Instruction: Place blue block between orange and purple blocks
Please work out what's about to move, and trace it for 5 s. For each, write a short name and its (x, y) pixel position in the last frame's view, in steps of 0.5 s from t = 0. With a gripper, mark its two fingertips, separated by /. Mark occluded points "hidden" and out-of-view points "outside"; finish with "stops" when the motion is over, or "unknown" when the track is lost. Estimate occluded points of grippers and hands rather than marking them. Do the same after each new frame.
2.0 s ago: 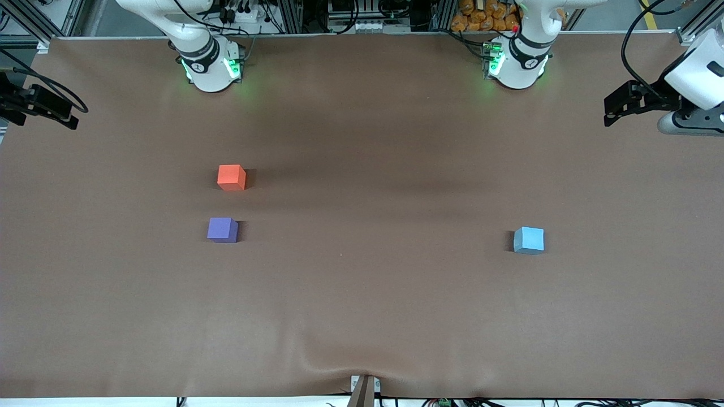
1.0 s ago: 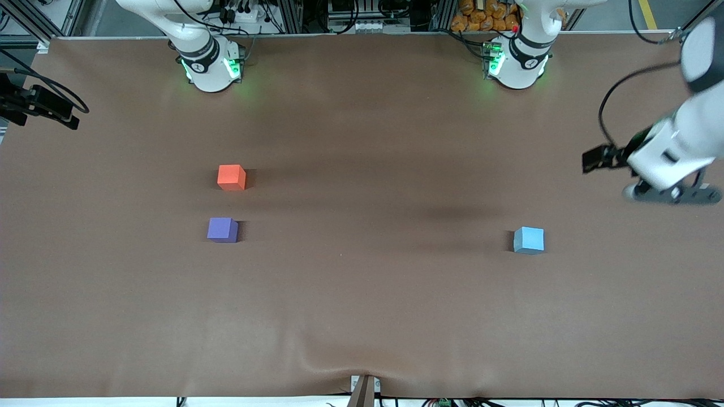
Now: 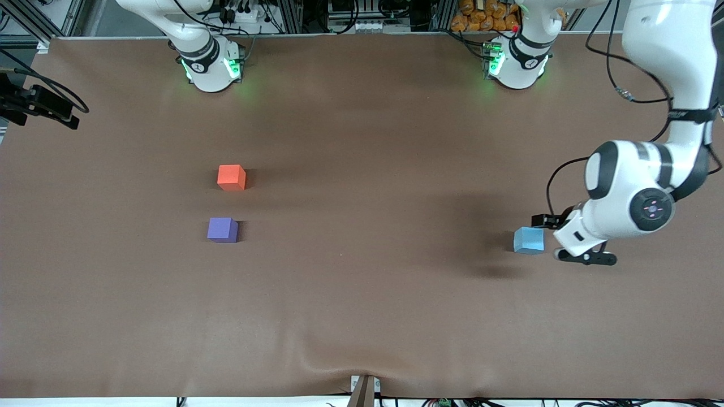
blue block: (528, 240) (528, 240) (528, 240) (528, 240) hidden hidden hidden hidden (356, 196) stops
robot's left gripper: (537, 224)/(571, 227) (520, 237)/(551, 239) (512, 242)/(541, 244) (521, 243)/(539, 245) (481, 236)/(502, 236) (393, 209)/(413, 208) (353, 197)/(370, 198) (334, 200)/(364, 201) (384, 213)/(422, 212) (535, 218)/(577, 212) (590, 168)/(635, 168)
robot's right gripper: (27, 121)/(75, 125) (27, 121)/(75, 124) (27, 121)/(75, 124) (28, 120)/(76, 124) (28, 120)/(75, 124) (27, 120)/(75, 124) (26, 120)/(74, 124) (26, 120)/(74, 124) (37, 129)/(83, 132) (90, 154)/(133, 153) (171, 171)/(209, 165)

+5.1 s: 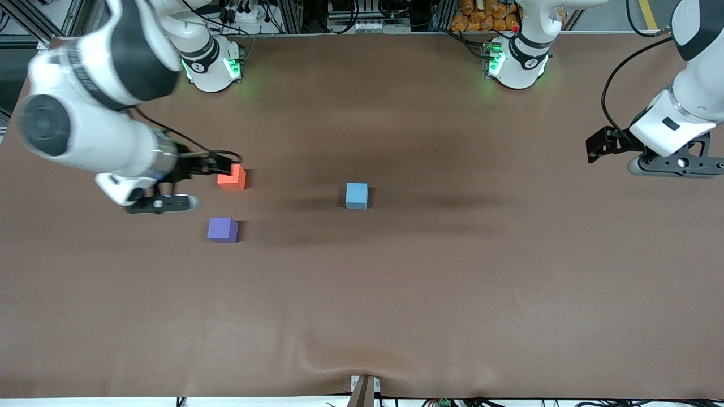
blue block: (356, 196) (356, 196) (356, 196) (356, 196) (356, 196) (351, 196) (345, 197) (311, 196) (268, 195) (227, 193) (224, 198)
robot's left gripper: (591, 160)/(636, 163) (603, 136)/(652, 138) stops
robot's right gripper: (191, 174)/(228, 171) (270, 178)/(306, 179) (330, 181)/(362, 181) (338, 190)/(368, 189) (342, 192)/(372, 192) (349, 193)/(368, 193) (340, 197)/(357, 197) (280, 196)/(296, 197) (220, 187)/(236, 186) (215, 190)/(230, 189) (210, 194)/(225, 192)

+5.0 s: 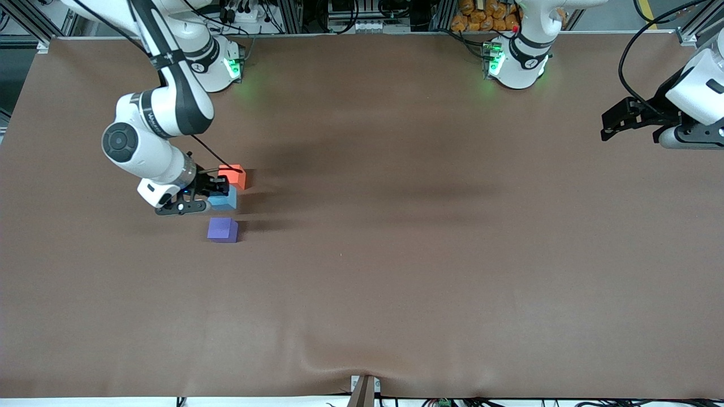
robot's right gripper: (210, 194)/(225, 192) (206, 195)/(220, 193) (210, 197)/(224, 195) (218, 199)/(231, 197) (220, 199)/(233, 197) (218, 199)/(235, 197) (199, 200)/(227, 198) (116, 212)/(154, 204) (58, 173)/(105, 163) (48, 138)/(96, 137) (57, 128)/(102, 128)

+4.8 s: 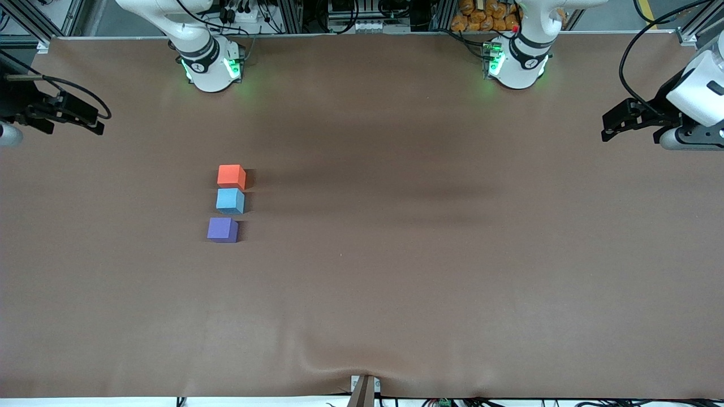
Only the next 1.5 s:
robot's left gripper: (605, 138)/(653, 139) (606, 141)/(654, 142) (609, 151)/(657, 152) (610, 152)/(658, 153)

